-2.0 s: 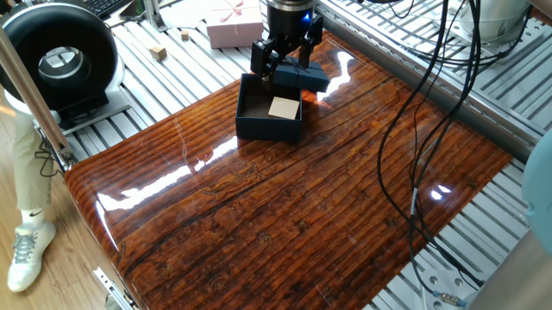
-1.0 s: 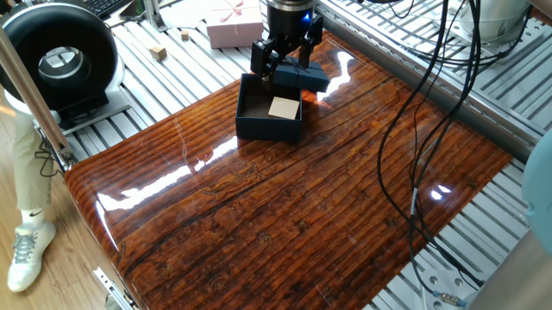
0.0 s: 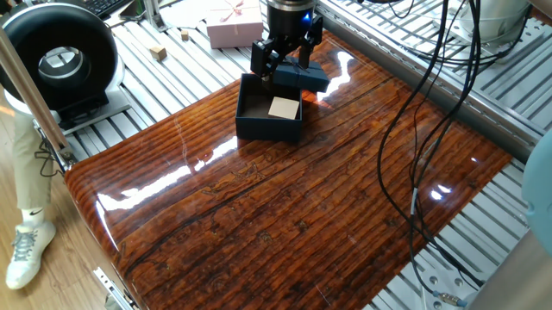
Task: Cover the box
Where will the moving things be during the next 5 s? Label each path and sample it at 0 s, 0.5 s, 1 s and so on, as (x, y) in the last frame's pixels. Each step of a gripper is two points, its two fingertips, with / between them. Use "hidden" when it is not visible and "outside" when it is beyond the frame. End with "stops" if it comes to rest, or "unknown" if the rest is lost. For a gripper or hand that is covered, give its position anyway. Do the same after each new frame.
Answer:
gripper: (269, 86)/(301, 68) (280, 76)/(281, 76) (270, 59)/(270, 59) (272, 60)/(273, 60) (273, 68)/(274, 68) (276, 62)/(286, 53) (269, 58)/(282, 42) (261, 68)/(282, 43) (257, 71)/(280, 44) (266, 71)/(286, 49) (280, 73)/(301, 48)

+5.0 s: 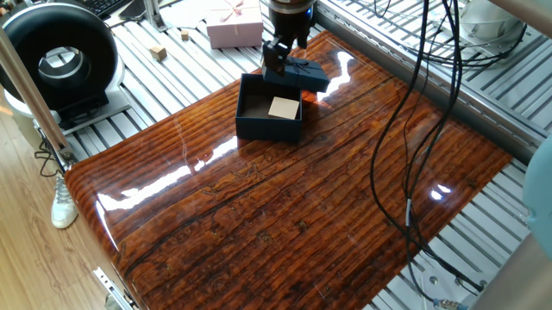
gripper: (280, 73)/(301, 48) (281, 72)/(303, 44) (275, 73)/(295, 45) (273, 75)/(292, 48) (272, 76)/(292, 50) (269, 76)/(289, 50) (268, 76)/(288, 51) (271, 76)/(288, 53) (277, 80)/(294, 57) (276, 83)/(293, 58) (273, 86)/(291, 63)

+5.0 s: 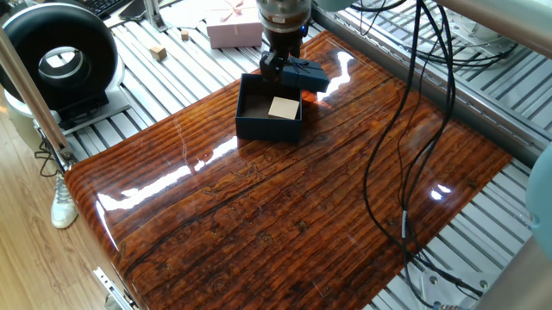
gripper: (274, 85)/(292, 61) (270, 90)/(289, 67) (271, 95)/(291, 70) (274, 96)/(294, 70) (277, 95)/(296, 70) (282, 92)/(298, 70) (288, 90)/(301, 72) (293, 89)/(304, 71) (294, 84)/(305, 67) (292, 79)/(303, 62) (284, 79)/(297, 61)

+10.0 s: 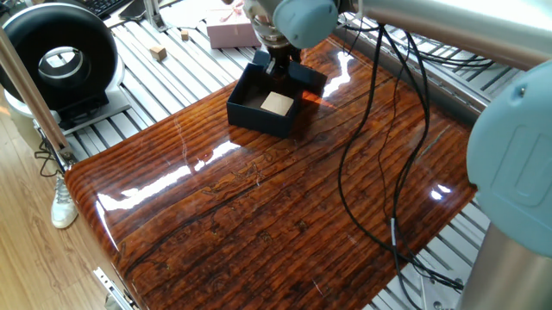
dark blue lid with bow: (289, 72) (291, 71) (292, 71) (290, 69) (283, 72) (277, 76) (277, 76) (277, 76) (277, 76) (277, 76) (260, 81)
dark blue box: (265, 102) (265, 102) (265, 102) (265, 102) (262, 103) (256, 108) (256, 108) (256, 108) (256, 108) (256, 108) (243, 115)
light wooden block: (277, 105) (277, 105) (277, 105) (277, 105) (274, 107) (267, 112) (267, 112) (267, 112) (267, 112) (267, 112) (252, 121)
gripper: (276, 81)/(289, 63) (278, 81)/(290, 64) (282, 80)/(291, 66) (282, 79)/(292, 65) (281, 75)/(291, 61) (274, 75)/(283, 63) (273, 74)/(281, 63) (274, 63)/(281, 52) (262, 65)/(269, 54) (255, 75)/(262, 65) (251, 89)/(259, 80)

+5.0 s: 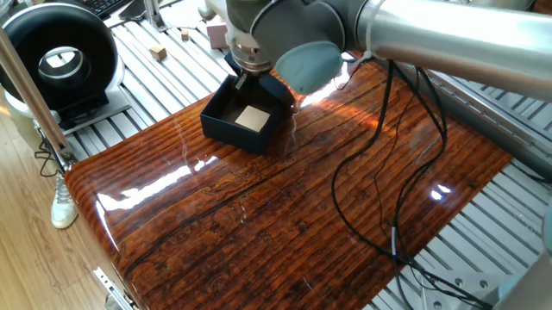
dark blue lid with bow: (260, 81) (261, 82) (261, 83) (261, 83) (261, 83) (264, 86) (267, 90) (267, 91) (267, 91) (267, 91) hidden
dark blue box: (243, 115) (243, 115) (243, 115) (243, 115) (243, 115) (241, 118) (239, 121) stops
gripper: (254, 91)/(261, 84) (262, 86)/(268, 79) (270, 79)/(274, 72) (275, 72)/(278, 64) (281, 76)/(283, 68) (278, 81)/(281, 74) (270, 89)/(274, 82) (266, 93)/(270, 86) (263, 90)/(266, 83) (250, 79)/(252, 72) (244, 88)/(247, 82)

